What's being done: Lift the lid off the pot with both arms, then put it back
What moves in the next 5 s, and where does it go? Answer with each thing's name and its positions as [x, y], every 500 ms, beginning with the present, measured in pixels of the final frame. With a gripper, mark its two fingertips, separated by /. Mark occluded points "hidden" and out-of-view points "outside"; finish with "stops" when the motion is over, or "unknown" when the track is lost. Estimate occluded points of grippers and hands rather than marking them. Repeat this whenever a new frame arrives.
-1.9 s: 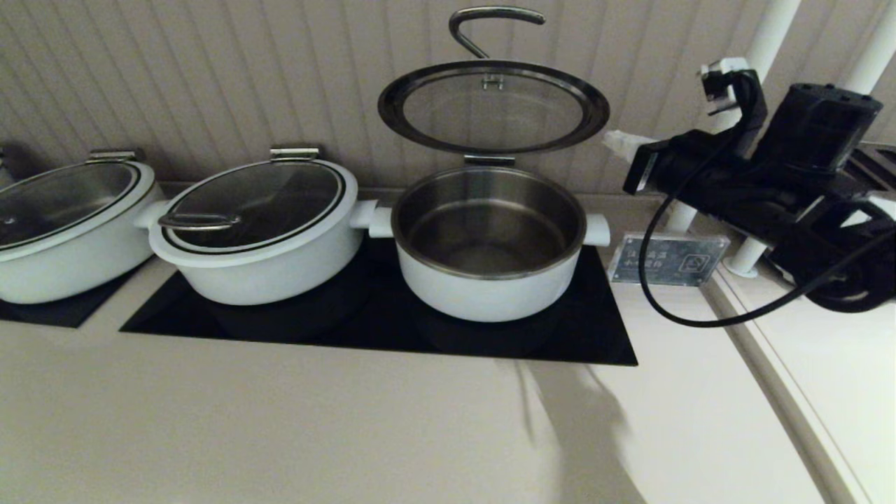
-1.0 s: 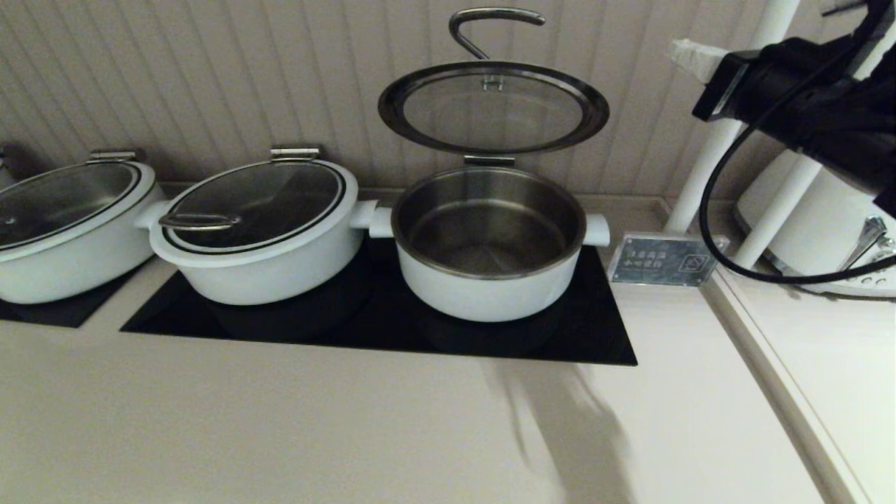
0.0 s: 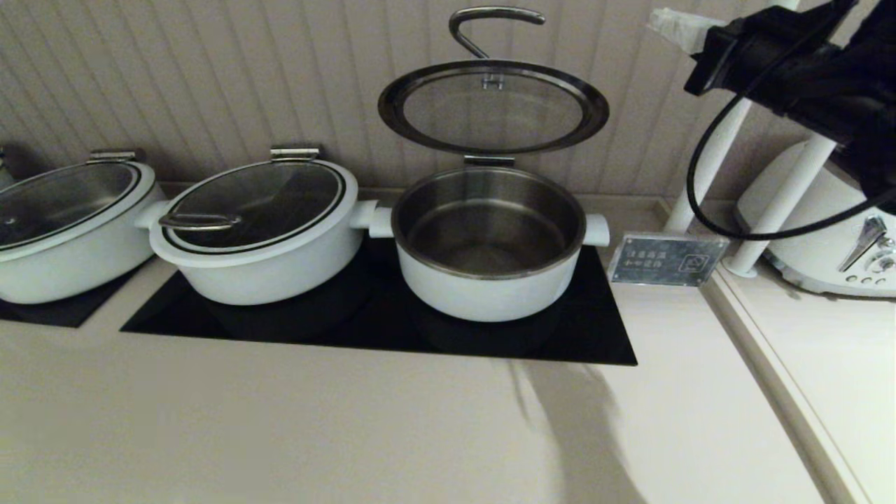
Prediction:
glass pot lid with metal handle: [494, 102] [494, 102] [494, 102] [494, 102] [494, 102] [494, 102] [494, 106] [493, 111] [492, 121] [492, 135] [491, 145]
robot's right gripper: [642, 22]/[644, 21] [618, 20]/[619, 20] [597, 48]/[599, 47] [595, 62]/[597, 61] [587, 70]/[589, 69] [585, 74]/[586, 73] [585, 84]/[587, 83] [586, 86]/[587, 85] [584, 97]/[585, 96] [571, 116]/[572, 115] [565, 134]/[566, 132]

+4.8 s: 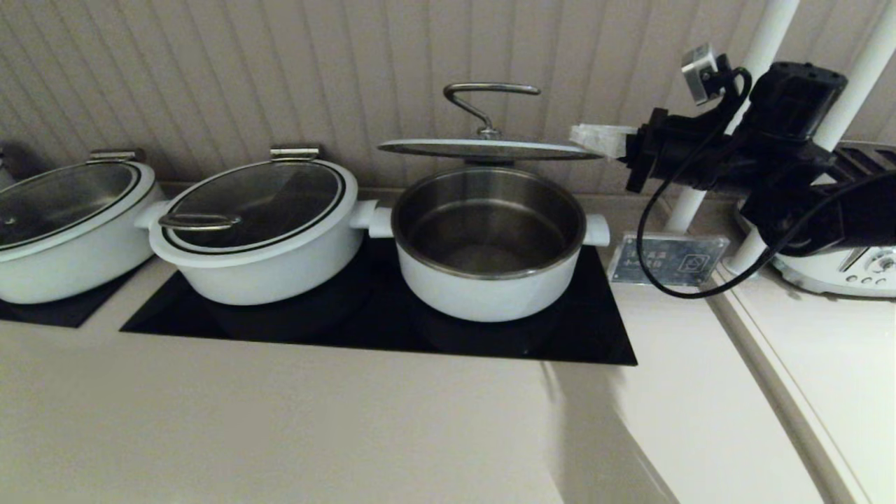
glass pot lid with metal handle: [491, 143] [490, 149] [488, 157] [487, 167] [487, 175] [487, 187] [486, 199] [486, 207] [486, 213] stops
robot's right gripper: [566, 130]/[567, 128] [565, 139]/[566, 137] [564, 153]/[565, 152] [564, 169]/[565, 167] [562, 182]/[563, 181] [556, 195]/[557, 194] [555, 214]/[556, 213] [552, 230]/[553, 228] [553, 248]/[553, 246] [553, 256]/[554, 254] [552, 248]/[553, 247]

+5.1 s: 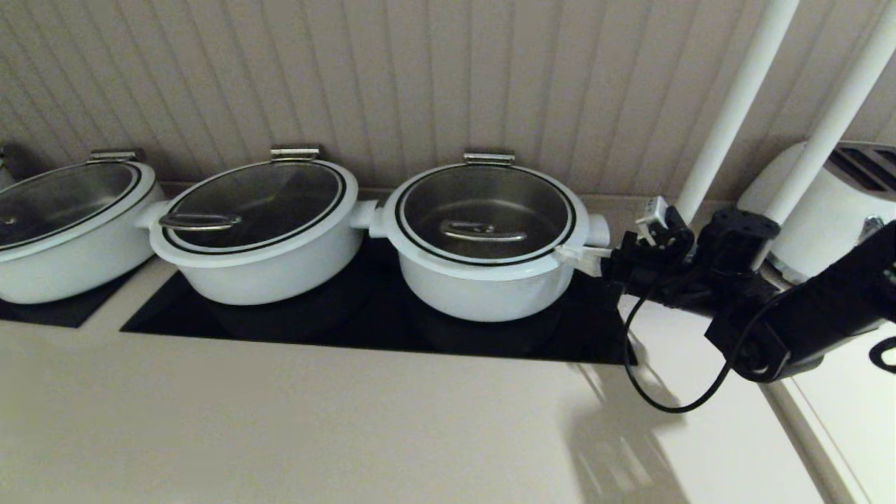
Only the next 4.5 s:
robot's right gripper: [552, 249]/[552, 248] [555, 250]/[556, 248] [586, 216]/[588, 215] [711, 131]/[713, 130] [841, 257]/[844, 256] [890, 438]/[894, 438] outside outside outside outside

